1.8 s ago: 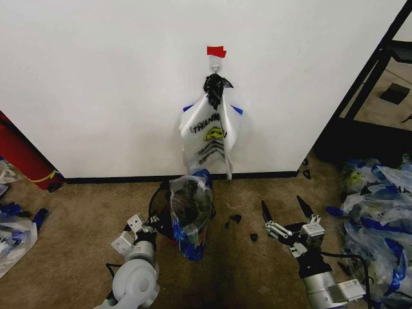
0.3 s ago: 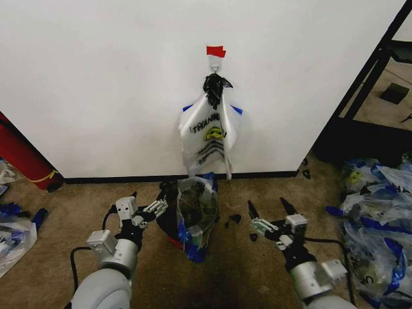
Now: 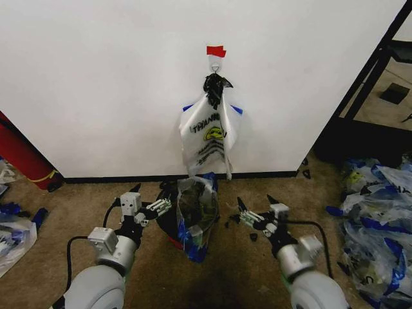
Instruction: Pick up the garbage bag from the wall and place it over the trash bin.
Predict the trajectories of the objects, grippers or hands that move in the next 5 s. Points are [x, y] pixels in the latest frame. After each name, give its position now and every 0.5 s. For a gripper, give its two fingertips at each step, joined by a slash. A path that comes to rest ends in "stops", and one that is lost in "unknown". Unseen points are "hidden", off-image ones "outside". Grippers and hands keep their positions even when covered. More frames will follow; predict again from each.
translucent plastic bag with blue handles: [197, 215] [197, 215] [196, 215] [196, 215] [194, 214] [197, 210] [205, 205] [205, 205] [204, 206] [202, 208] [201, 211]
red trash bin with black interior: [185, 214] [185, 214] [185, 214] [185, 214] [182, 215] [185, 212] [193, 210] [194, 211] [193, 213] [193, 215] [196, 217]
robot's left gripper: [141, 185]/[169, 185] [145, 187]/[174, 190] [146, 188]/[175, 190] [147, 188]/[175, 190] [148, 190]/[176, 191] [152, 188]/[181, 190] [167, 184]/[194, 188] [165, 189]/[186, 189] [176, 190]/[184, 190] [178, 189]/[178, 189] [167, 184]/[168, 184]
robot's right gripper: [270, 196]/[244, 200] [236, 195]/[213, 197] [223, 206]/[202, 206] [214, 211]/[205, 211] [210, 212]/[210, 212] [211, 206]/[211, 206] [221, 198]/[221, 198] [222, 198]/[222, 198] [221, 200]/[221, 200] [221, 202]/[221, 202] [224, 205]/[224, 205]

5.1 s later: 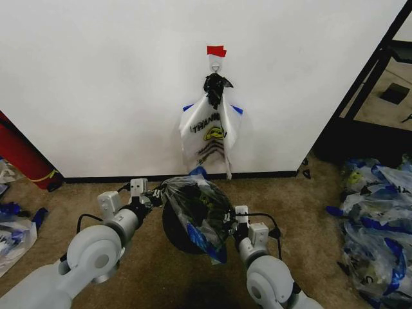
translucent plastic bag with blue handles: [200, 212] [201, 209] [204, 206] [208, 205] [216, 198] [215, 196] [212, 196] [209, 197] [208, 197] [209, 198] [212, 199]
red trash bin with black interior: [197, 217] [202, 213] [206, 207] [210, 205] [218, 197] [217, 195] [213, 196] [211, 197] [211, 198] [211, 198] [215, 198]
robot's left gripper: [165, 184]/[166, 184] [161, 187]/[161, 187] [160, 194]/[160, 194] [157, 192]/[166, 192] [163, 201]/[188, 198] [193, 221]/[211, 214] [199, 223]/[216, 217] [200, 224]/[216, 218] [203, 220]/[208, 217] [201, 219]/[201, 219] [186, 220]/[186, 220]
robot's right gripper: [225, 205]/[225, 205] [230, 201]/[230, 201] [233, 197]/[233, 197] [236, 201]/[236, 201] [248, 194]/[248, 194] [246, 193]/[246, 193] [241, 199]/[241, 199] stops

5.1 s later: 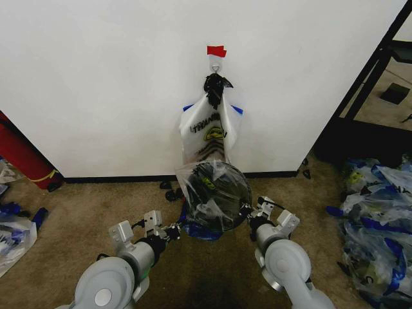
translucent plastic bag with blue handles: [213, 200] [213, 200] [214, 199] [215, 199] [218, 199] [218, 200] [217, 200] [215, 200] [206, 201] stops
red trash bin with black interior: [216, 198] [217, 198] [219, 200] [220, 200] [222, 199] [223, 199] [222, 200] [220, 200] [210, 200] stops
robot's left gripper: [183, 220]/[183, 220] [179, 221]/[179, 221] [175, 221]/[176, 221] [171, 220]/[180, 217] [162, 223]/[184, 217] [166, 231]/[191, 227] [166, 219]/[189, 215] [174, 197]/[195, 197] [193, 197]/[200, 199] [200, 199]/[200, 199] [210, 199]/[210, 199]

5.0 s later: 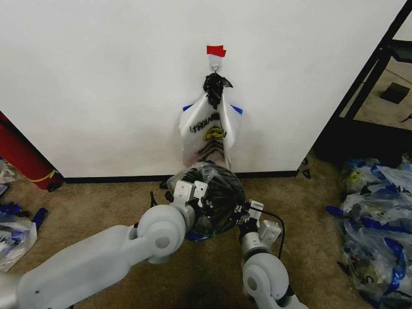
translucent plastic bag with blue handles: [206, 200] [205, 200] [205, 201] [203, 203] [202, 205] [203, 203] [203, 204] [203, 205] [201, 208] stops
red trash bin with black interior: [209, 200] [209, 200] [208, 201] [207, 203] [205, 205] [207, 203] [206, 204] [206, 205] [204, 208] stops
robot's left gripper: [210, 199]/[210, 199] [211, 199]/[211, 199] [211, 197]/[211, 197] [209, 198]/[209, 198] [207, 199]/[207, 199] [206, 198]/[206, 198] [212, 194]/[212, 194] [209, 196]/[209, 196] [202, 195]/[202, 195] [200, 198]/[200, 198] [206, 204]/[206, 204]
robot's right gripper: [238, 198]/[238, 198] [237, 198]/[237, 198] [236, 198]/[236, 198] [235, 199]/[235, 199] [234, 201]/[234, 201] [234, 202]/[234, 202] [234, 204]/[234, 204] [233, 204]/[233, 204] [231, 207]/[231, 207] [231, 209]/[231, 209] [236, 208]/[236, 208]

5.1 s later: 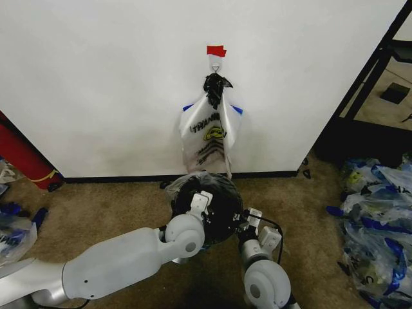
translucent plastic bag with blue handles: [204, 209] [202, 210] [200, 211] [204, 212] [208, 212] [216, 211] [221, 211] [222, 208] [218, 209] stops
red trash bin with black interior: [207, 209] [206, 210] [204, 211] [207, 212] [212, 211] [220, 209] [224, 209] [226, 206] [222, 207] stops
robot's left gripper: [207, 205]/[207, 205] [210, 212]/[210, 212] [210, 212]/[210, 212] [215, 210]/[215, 210] [228, 189]/[228, 189] [193, 170]/[194, 170] [159, 209]/[171, 210] [154, 211]/[172, 223] [169, 222]/[184, 242] [177, 225]/[183, 234] [181, 227]/[181, 227]
robot's right gripper: [235, 208]/[235, 208] [234, 207]/[234, 206] [231, 208]/[231, 208] [234, 210]/[234, 210] [239, 213]/[239, 213] [246, 215]/[246, 215] [251, 214]/[250, 214] [253, 214]/[253, 214] [248, 210]/[248, 210] [246, 212]/[246, 212] [245, 213]/[245, 213]

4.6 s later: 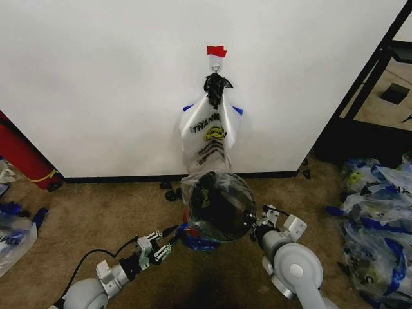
translucent plastic bag with blue handles: [215, 210] [216, 207] [217, 206] [218, 207] [217, 208] [207, 215] [197, 217] [190, 218] [187, 218] stops
red trash bin with black interior: [220, 208] [220, 208] [221, 208] [222, 208] [221, 209] [211, 214] [202, 216] [195, 218] [191, 218] stops
robot's left gripper: [177, 226]/[182, 233] [181, 224]/[181, 224] [180, 217]/[180, 217] [176, 216]/[183, 223] [164, 207]/[181, 225] [103, 185]/[130, 185] [98, 182]/[130, 183] [103, 183]/[134, 183] [104, 183]/[136, 183] [104, 181]/[136, 182] [108, 183]/[139, 183]
robot's right gripper: [245, 212]/[245, 212] [245, 213]/[245, 213] [245, 215]/[245, 215] [247, 215]/[247, 215] [247, 214]/[247, 214] [235, 217]/[235, 217] [226, 216]/[225, 215] [225, 219]/[221, 218] [229, 220]/[214, 216] [235, 219]/[215, 214] [253, 196]/[228, 197]

